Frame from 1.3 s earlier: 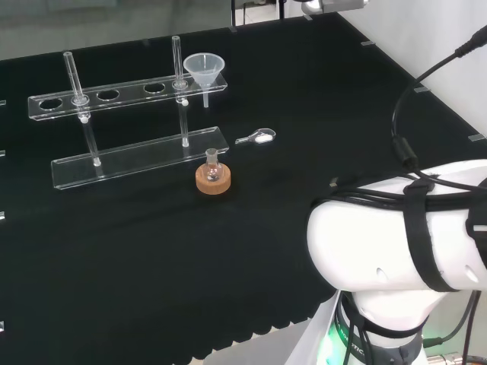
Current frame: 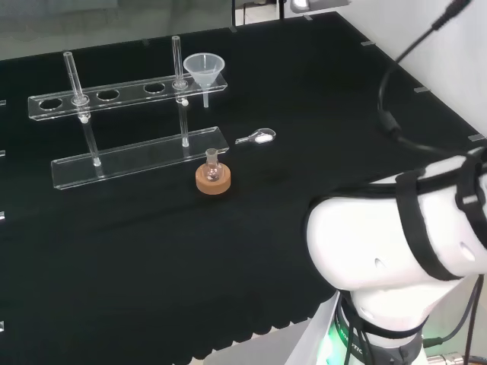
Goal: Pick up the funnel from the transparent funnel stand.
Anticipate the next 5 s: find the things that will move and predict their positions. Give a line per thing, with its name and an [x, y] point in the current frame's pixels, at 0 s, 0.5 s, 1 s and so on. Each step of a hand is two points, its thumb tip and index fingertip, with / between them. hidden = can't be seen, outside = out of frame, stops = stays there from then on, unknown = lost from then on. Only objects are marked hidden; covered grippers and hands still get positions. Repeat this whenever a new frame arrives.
robot hand: outside outside outside [194, 23]/[206, 7] [189, 50]/[202, 26] [188, 68]/[200, 41] [189, 75]/[199, 47] [191, 79]/[199, 51] [192, 84]/[199, 55] [194, 87]/[201, 58] [197, 88]/[202, 62]

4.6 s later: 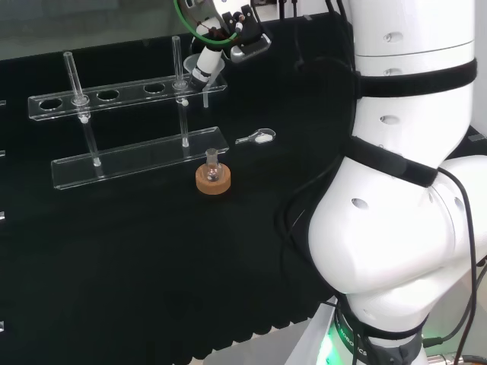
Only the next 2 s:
translucent plastic funnel: [204, 72] [205, 72] [205, 71] [203, 62] [208, 41]
robot hand: [194, 88]/[201, 59] [198, 87]/[202, 62] [202, 88]/[203, 65] [202, 81]/[202, 56] [204, 61]/[206, 36]

